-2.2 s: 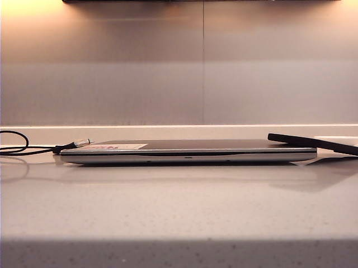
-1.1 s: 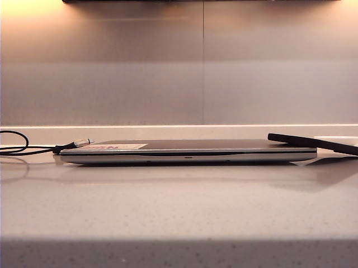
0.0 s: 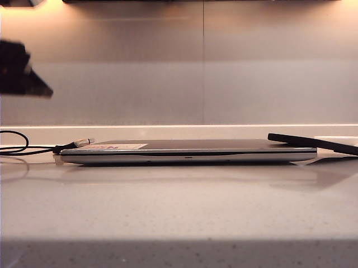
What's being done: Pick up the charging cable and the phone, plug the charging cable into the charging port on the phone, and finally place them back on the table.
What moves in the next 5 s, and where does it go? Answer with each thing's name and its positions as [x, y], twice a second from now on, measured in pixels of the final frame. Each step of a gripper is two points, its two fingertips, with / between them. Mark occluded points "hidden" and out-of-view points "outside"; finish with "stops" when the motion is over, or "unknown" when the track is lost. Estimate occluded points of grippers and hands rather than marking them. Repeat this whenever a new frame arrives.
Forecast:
black charging cable: [42, 150] [42, 150] [42, 150] [42, 150] [42, 150] [40, 150] [35, 142] [26, 85] [25, 64] [25, 63] [25, 58]
robot's left gripper: [47, 93]/[49, 94] [42, 117]/[60, 126] [40, 122]/[58, 133] [40, 125]/[58, 137] [47, 148]/[63, 160] [55, 152]/[65, 159] [57, 148]/[60, 149] [52, 77]/[55, 77] [48, 62]/[51, 62] [49, 58]/[52, 57] [49, 54]/[52, 54]
robot's right gripper: outside outside outside outside outside outside outside [351, 11]/[352, 11] outside [335, 98]/outside [323, 114]/[355, 143]

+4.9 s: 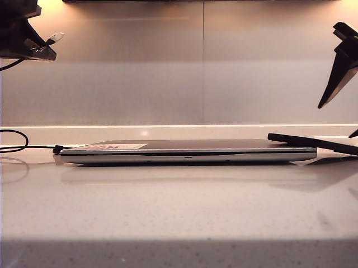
black charging cable: [25, 58] [25, 58] [25, 58] [25, 58] [25, 60] [28, 69] [44, 116] [51, 130] [53, 133] [60, 126] [74, 111]
black phone: [315, 143] [314, 143] [311, 142] [301, 132] [304, 122] [336, 94] [348, 107] [353, 130] [351, 133] [300, 89] [242, 69]
robot's left gripper: [49, 54]/[52, 54] [49, 54]/[52, 54] [49, 54]/[52, 54] [49, 54]/[52, 54] [49, 54]/[52, 54] [56, 66]/[59, 66] [86, 121]/[89, 121] [97, 135]/[99, 135] [97, 135]/[99, 135] [111, 126]/[114, 125] [150, 110]/[153, 106]
robot's right gripper: [326, 109]/outside [320, 131]/[353, 161] [309, 132]/[334, 164] [320, 137]/[323, 141] [318, 121]/[322, 124] [354, 76]/outside outside outside outside [303, 99]/[307, 100] [225, 77]/[227, 80]

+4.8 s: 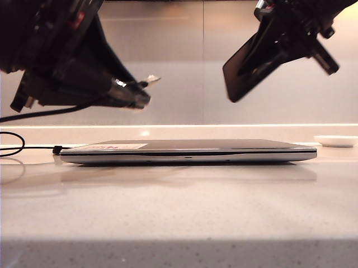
black charging cable: [72, 109] [78, 113] [81, 113] [81, 112] [81, 110] [82, 110] [83, 111] [83, 110] [83, 110] [86, 117] [127, 139]
black phone: [255, 67] [220, 71] [203, 71] [200, 70] [198, 69] [196, 70] [197, 75] [199, 79] [199, 81] [195, 84] [259, 91]
robot's left gripper: [144, 103]/[147, 100] [169, 112]/[172, 108] [178, 102]/[181, 98] [179, 100]/[182, 95] [180, 97]/[183, 93] [180, 97]/[183, 92] [180, 99]/[184, 95] [181, 99]/[184, 95] [181, 98]/[184, 93] [178, 92]/[187, 79] [172, 44]/[187, 14]
robot's right gripper: [241, 75]/[243, 78] [209, 74]/[210, 77] [189, 76]/[191, 79] [189, 76]/[191, 79] [186, 75]/[188, 78] [183, 76]/[184, 79] [185, 83]/[187, 86] [186, 86]/[188, 90] [186, 87]/[187, 90] [184, 89]/[186, 93] [233, 103]/[235, 106]

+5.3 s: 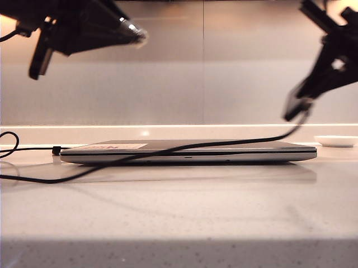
black charging cable: [157, 153] [166, 161] [167, 167] stops
black phone: [308, 94] [327, 115] [332, 135] [340, 141] [343, 153] stops
robot's left gripper: [144, 36]/[146, 32] [105, 63]/[107, 60] [105, 63]/[107, 61] [105, 63]/[107, 61] [103, 56]/[105, 54] [76, 28]/[79, 25] [57, 43]/[60, 41] [58, 79]/[60, 77] [60, 79]/[62, 77] [8, 37]/[10, 35] outside
robot's right gripper: [298, 99]/[300, 101] [340, 124]/[343, 126] [328, 142]/[331, 144] [333, 142]/[352, 152] outside outside outside outside stops

